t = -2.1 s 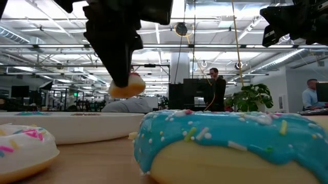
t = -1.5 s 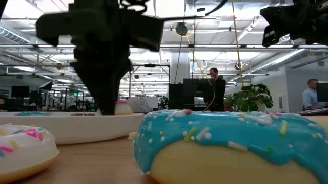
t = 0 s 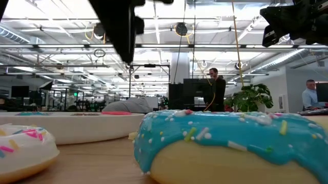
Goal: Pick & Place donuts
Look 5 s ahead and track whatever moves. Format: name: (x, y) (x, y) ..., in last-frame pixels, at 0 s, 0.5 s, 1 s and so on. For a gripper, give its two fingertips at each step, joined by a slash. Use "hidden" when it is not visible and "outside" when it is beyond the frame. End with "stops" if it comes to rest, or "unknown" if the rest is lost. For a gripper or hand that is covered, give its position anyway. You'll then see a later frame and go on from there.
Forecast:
white frosted donut with sprinkles: (15, 153) (15, 153) (15, 153) (15, 153) (15, 153) (15, 153) (15, 153) (17, 155) (18, 157) (24, 136) (39, 83)
robot's left gripper: (127, 66)/(122, 59) (113, 9)/(112, 9) (103, 5)/(103, 5) (62, 33)/(62, 33) outside outside (25, 41)/outside outside outside outside outside

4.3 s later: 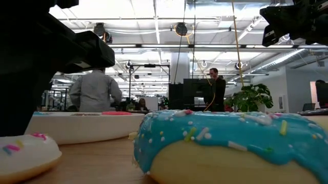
white frosted donut with sprinkles: (18, 158) (33, 104) (48, 50) (59, 24) (55, 106) (55, 116) (67, 107) (69, 99) (72, 94) (77, 95) (81, 96)
robot's left gripper: outside outside outside (70, 26)/(67, 24) (54, 111)/(50, 111) (52, 122)/(39, 123) (65, 114)/(40, 112) (73, 102)/(57, 98) (61, 96)/(60, 96) (70, 98)/(62, 96) (82, 99)/(64, 95)

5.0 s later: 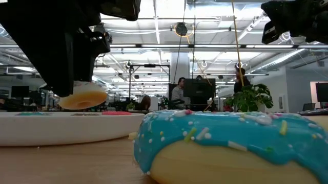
white frosted donut with sprinkles: (81, 96) (83, 96) (86, 95) (89, 93) (92, 91) (101, 89) (109, 104) (107, 115) stops
robot's left gripper: (82, 99)/(64, 95) (85, 99)/(69, 99) (87, 99)/(74, 99) (95, 95)/(86, 93) (93, 93)/(83, 90) (104, 89)/(93, 83) (97, 92)/(84, 85) (98, 91)/(83, 86) (132, 74)/(124, 69) (130, 100)/(120, 100) (109, 101)/(98, 99)
robot's right gripper: (264, 20)/(264, 20) (247, 15)/(247, 15) (212, 12)/(212, 12) (169, 34)/(169, 34) (132, 42)/(132, 42) (125, 51)/(125, 51) (99, 71)/(99, 71) (101, 78)/(101, 78) (188, 10)/(188, 10) outside outside

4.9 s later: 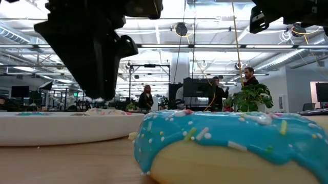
bright pink frosted donut: (116, 118) (116, 118) (115, 118) (108, 118) (103, 118) stops
white frosted donut with sprinkles: (107, 117) (104, 118) (98, 120) (79, 121) (65, 114) (47, 102) (44, 104) (42, 114) (40, 121) stops
white plate: (59, 128) (59, 128) (58, 128) (52, 129) (47, 128) stops
robot's left gripper: (109, 99)/(97, 97) (102, 121)/(89, 123) (102, 120)/(92, 123) (71, 124)/(69, 124) (65, 109)/(63, 109) (29, 100)/(24, 100) (33, 101)/(30, 101) (41, 106)/(21, 107) (57, 91)/(41, 90) outside outside

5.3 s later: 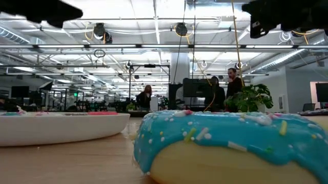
robot's left gripper: (84, 8)/(83, 8) (72, 15)/(72, 15) (74, 41)/(74, 41) (78, 44)/(78, 44) (80, 39)/(79, 39) (80, 38)/(79, 38) (79, 40)/(79, 40) stops
robot's right gripper: (242, 4)/(242, 4) (253, 4)/(253, 4) (262, 18)/(262, 18) outside outside outside outside outside outside outside outside

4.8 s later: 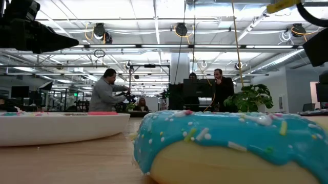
light pink frosted donut: hidden hidden (314, 55) (275, 74) (236, 92) (214, 106) (218, 112) (221, 117) stops
robot's right gripper: outside outside (315, 74)/(314, 75) (229, 73)/(229, 74) (219, 115)/(219, 115) (209, 114)/(209, 114) (216, 131)/(216, 131) (216, 130)/(214, 130) (212, 117)/(210, 117) (217, 63)/(216, 69) (232, 34)/(232, 34)

